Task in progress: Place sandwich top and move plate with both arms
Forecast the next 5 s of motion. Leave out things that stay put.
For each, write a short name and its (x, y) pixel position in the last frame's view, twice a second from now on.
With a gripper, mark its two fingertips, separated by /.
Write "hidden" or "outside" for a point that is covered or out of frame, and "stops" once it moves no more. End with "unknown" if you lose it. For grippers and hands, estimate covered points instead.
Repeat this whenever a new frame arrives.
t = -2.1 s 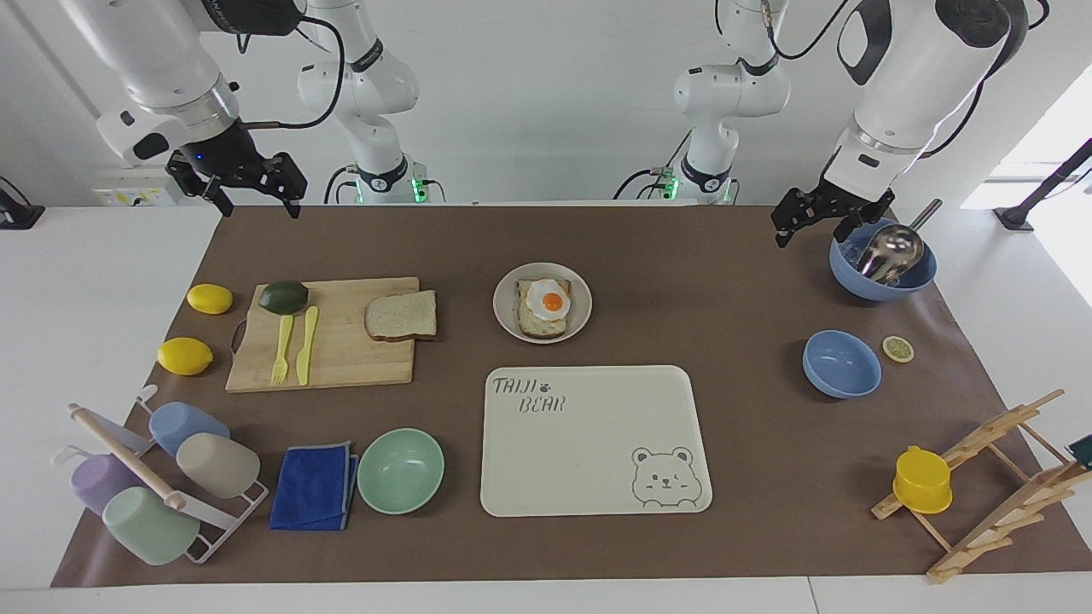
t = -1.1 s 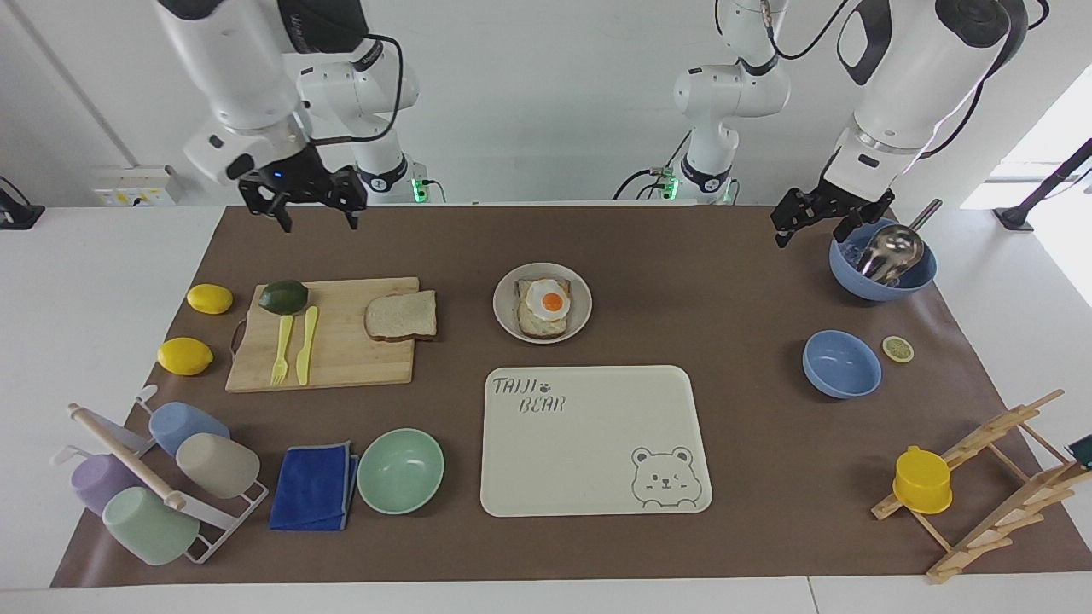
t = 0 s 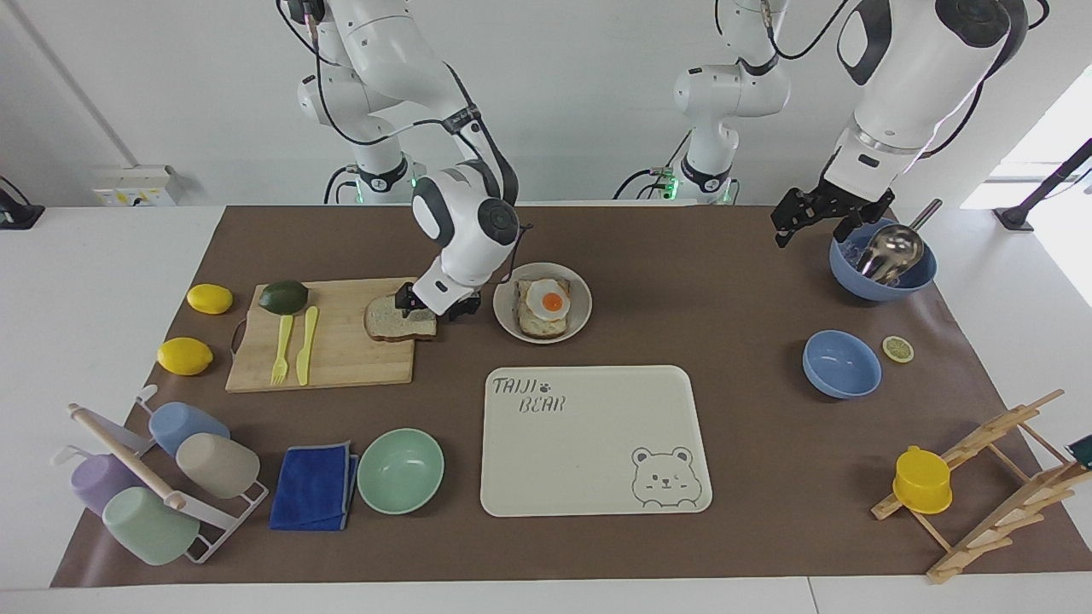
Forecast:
plain bread slice: (401, 316) (400, 316) (419, 314) (483, 300) (532, 291) stops
robot's left gripper: (784, 242)/(838, 237) (784, 242)/(838, 237) (784, 242)/(838, 237) (784, 242)/(838, 237) (784, 242)/(838, 237) (784, 242)/(838, 237) (784, 242)/(838, 237) (784, 242)/(838, 237) (766, 241)/(821, 238) (692, 245)/(745, 243) (642, 263)/(688, 261)
robot's right gripper: (405, 314)/(448, 318) (406, 313)/(442, 316) (425, 309)/(431, 309) (512, 272)/(515, 272) (546, 277)/(549, 277) (555, 281)/(558, 281) (556, 278)/(577, 277) (451, 283)/(503, 285) (300, 232)/(360, 234) (259, 230)/(320, 231) (253, 231)/(313, 232)

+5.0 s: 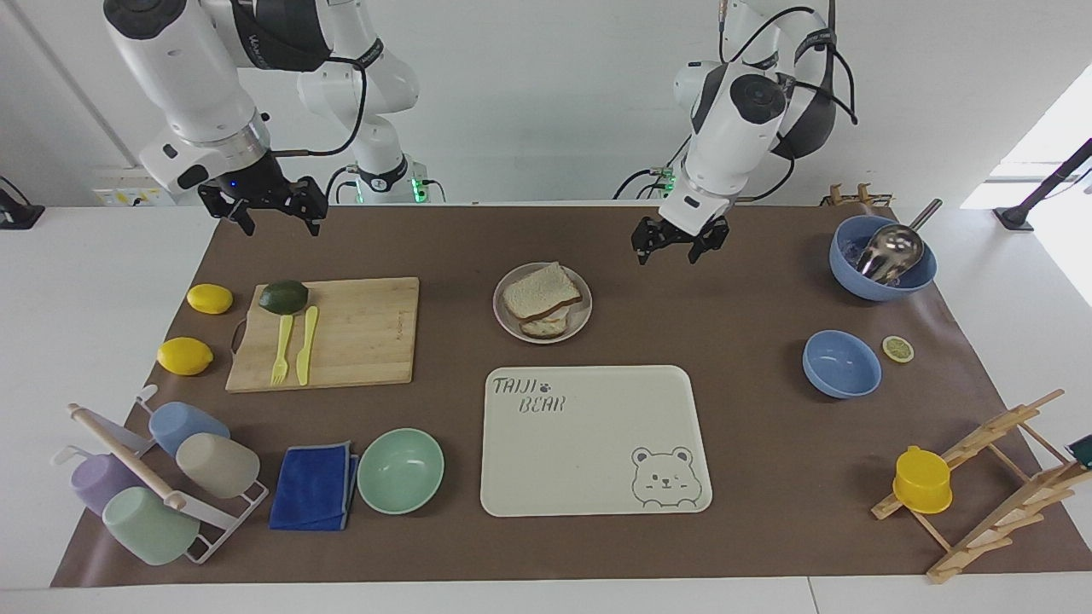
plain bread slice: (541, 292) (541, 292) (541, 292) (541, 292) (541, 292) (541, 292) (540, 293) (549, 309) (579, 355) (589, 416) (590, 421)
round beige plate: (543, 302) (543, 302) (543, 302) (543, 302) (543, 302) (543, 302) (543, 303) (557, 317) (589, 361) (599, 423) (601, 428)
bread slice with fried egg: (544, 307) (544, 307) (544, 307) (544, 307) (544, 307) (544, 307) (543, 308) (557, 323) (591, 370) (601, 431) (602, 435)
robot's left gripper: (644, 261)/(691, 260) (602, 285)/(642, 280) (587, 292)/(621, 288) (579, 296)/(606, 293) (583, 298)/(600, 296) (581, 295)/(589, 294) (582, 295)/(584, 294) (599, 301)/(601, 301) (638, 346)/(640, 346) (651, 409)/(653, 408) (651, 411)/(653, 411)

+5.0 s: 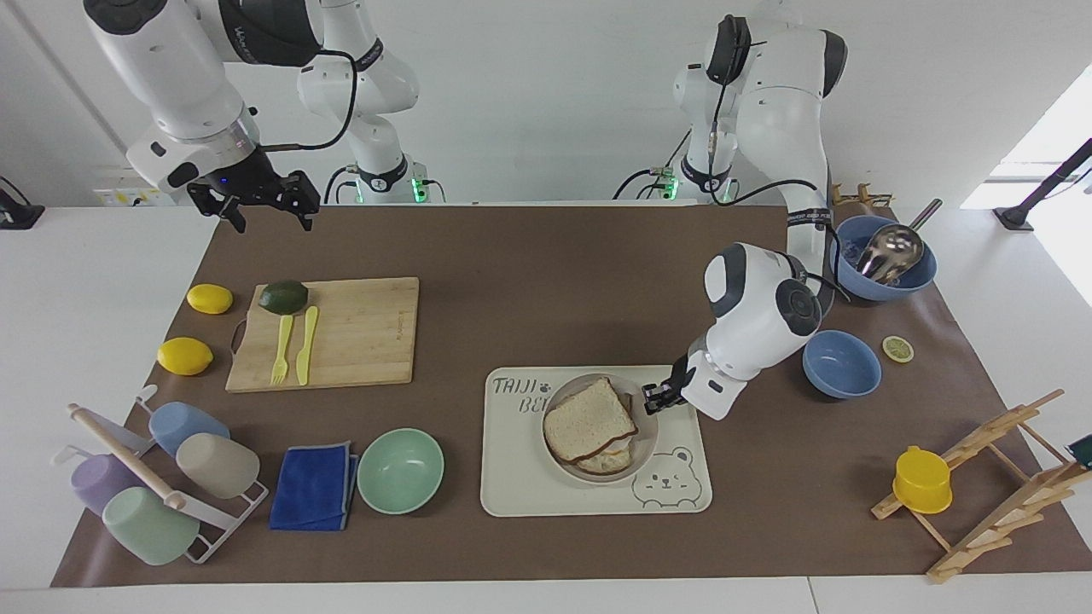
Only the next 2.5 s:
robot's left gripper: (651, 411)/(653, 411) (651, 414)/(652, 414) (652, 415)/(675, 412) (746, 388)/(792, 380) (791, 298)/(842, 290) (776, 253)/(827, 244)

